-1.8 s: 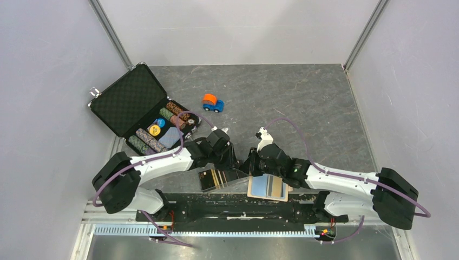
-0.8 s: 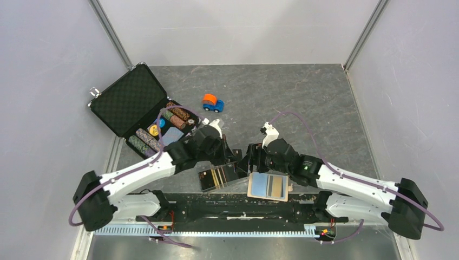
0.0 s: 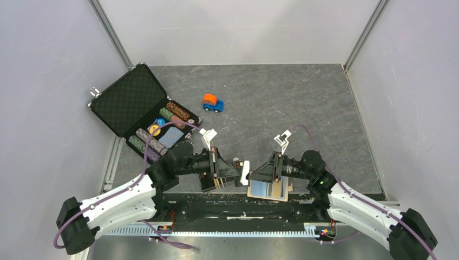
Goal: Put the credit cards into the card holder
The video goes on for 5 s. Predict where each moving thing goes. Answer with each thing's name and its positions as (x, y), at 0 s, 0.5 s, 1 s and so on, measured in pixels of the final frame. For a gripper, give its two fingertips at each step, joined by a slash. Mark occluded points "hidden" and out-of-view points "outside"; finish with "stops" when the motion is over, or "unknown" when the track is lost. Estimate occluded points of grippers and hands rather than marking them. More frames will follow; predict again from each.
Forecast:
black credit card: (242, 174) (242, 174) (255, 171) (272, 166) (278, 167) (276, 169) (273, 178) (271, 182) (271, 183) (270, 185) (268, 187)
clear tray with dark cards: (223, 177) (223, 177) (223, 177) (223, 177) (220, 175) (206, 170) stops
robot's left gripper: (240, 173)/(240, 173) (241, 173)/(242, 173) (235, 176)/(244, 173) (260, 173)/(260, 173) (249, 184)/(249, 184) (233, 167)/(233, 167) (243, 183)/(243, 183) (244, 187)/(244, 187) (244, 190)/(244, 190) stops
robot's right gripper: (249, 177)/(250, 174) (246, 178)/(246, 178) (252, 166)/(252, 166) (276, 166)/(276, 166) (280, 170)/(280, 170) (278, 171)/(278, 171) (274, 182)/(274, 182) (273, 185)/(273, 185) (272, 186)/(272, 186) (272, 190)/(272, 190) (270, 192)/(270, 192)

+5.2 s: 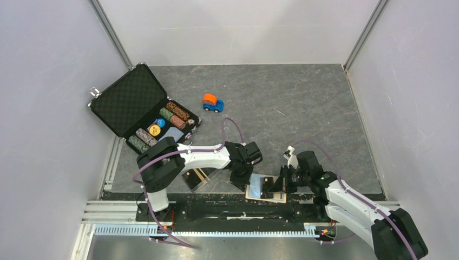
black credit card: (268, 187) (269, 184) (268, 185) (265, 186) (264, 186) (266, 185) (269, 185) (274, 183) (278, 182) (265, 184) (257, 184)
beige card holder: (266, 188) (267, 187) (268, 187) (268, 187) (269, 186) (272, 185) (276, 184) (281, 182) (285, 180) (272, 182) (264, 182)
robot's left gripper: (245, 191)/(245, 191) (246, 192)/(246, 192) (246, 192)/(246, 192) (246, 192)/(246, 192) (246, 193)/(246, 193) (248, 198)/(248, 198) (249, 195)/(249, 195) (254, 183)/(254, 183) (253, 185)/(253, 185) (251, 186)/(251, 186) (239, 179)/(250, 180)
robot's right gripper: (269, 191)/(269, 191) (271, 185)/(271, 185) (269, 189)/(269, 189) (267, 189)/(267, 189) (263, 189)/(264, 189) (264, 187)/(272, 186) (262, 185)/(277, 184) (268, 185)/(285, 182) (271, 184)/(284, 181) (262, 186)/(267, 185) (253, 183)/(262, 182)

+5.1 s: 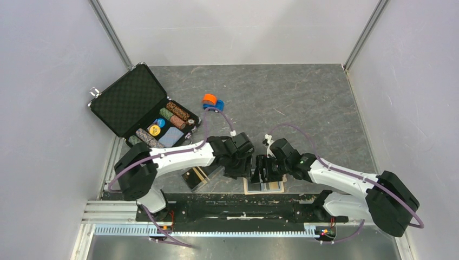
beige card holder: (263, 182) (263, 182) (264, 181) (265, 181) (265, 181) (252, 180) (248, 180) (249, 180) stops
robot's left gripper: (238, 178)/(250, 179) (241, 181)/(253, 181) (244, 181)/(256, 180) (250, 178)/(259, 177) (258, 182)/(261, 181) (245, 177)/(245, 177) (242, 176)/(255, 178) (249, 181)/(261, 182) (256, 180)/(268, 181) (260, 178)/(270, 179) (265, 176)/(265, 176)
robot's right gripper: (251, 182)/(262, 181) (257, 180)/(266, 179) (277, 177)/(280, 177) (276, 178)/(278, 177) (273, 177)/(275, 177) (267, 177)/(273, 176) (261, 172)/(267, 171) (263, 169)/(268, 168) (270, 170)/(271, 170) (273, 174)/(274, 174) (273, 176)/(274, 176)

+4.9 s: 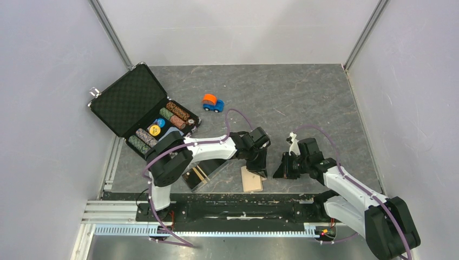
robot's left gripper: (266, 176)/(266, 176) (263, 177)/(274, 178) (260, 171)/(272, 172) (247, 174)/(255, 175) (246, 181)/(250, 182) (249, 182)/(252, 182) (249, 182)/(252, 182) (248, 178)/(257, 181) (255, 173)/(263, 173) (261, 176)/(264, 175) (262, 175)/(262, 175)

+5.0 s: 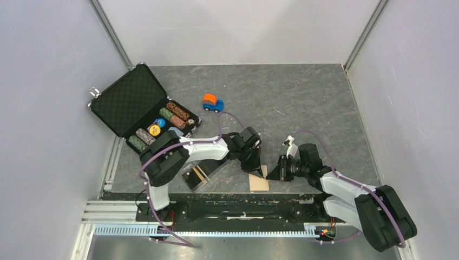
robot's left gripper: (262, 176)/(262, 176) (259, 174)/(259, 174) (257, 173)/(257, 173) (255, 174)/(255, 174) (256, 174)/(256, 174) (258, 174)/(258, 174) (259, 174)/(259, 174) (259, 175)/(259, 175) (258, 174)/(258, 174) (255, 175)/(255, 175) (253, 177)/(253, 177)
robot's right gripper: (266, 177)/(267, 177) (266, 176)/(266, 176) (265, 174)/(265, 174) (260, 173)/(260, 173) (258, 172)/(258, 172) (261, 172)/(261, 172) (261, 173)/(262, 173) (261, 174)/(262, 173) (261, 174)/(262, 174) (260, 175)/(262, 175) (258, 177)/(260, 177)

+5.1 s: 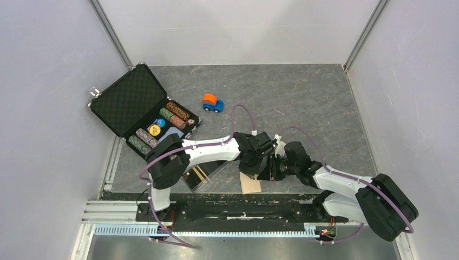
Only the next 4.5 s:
robot's left gripper: (253, 177)/(253, 177) (252, 177)/(252, 177) (253, 175)/(253, 175) (251, 174)/(251, 174) (251, 175)/(251, 175) (249, 177)/(249, 177) (248, 178)/(248, 178) (248, 179)/(248, 179) (250, 179)/(250, 179) (241, 179)/(252, 181)

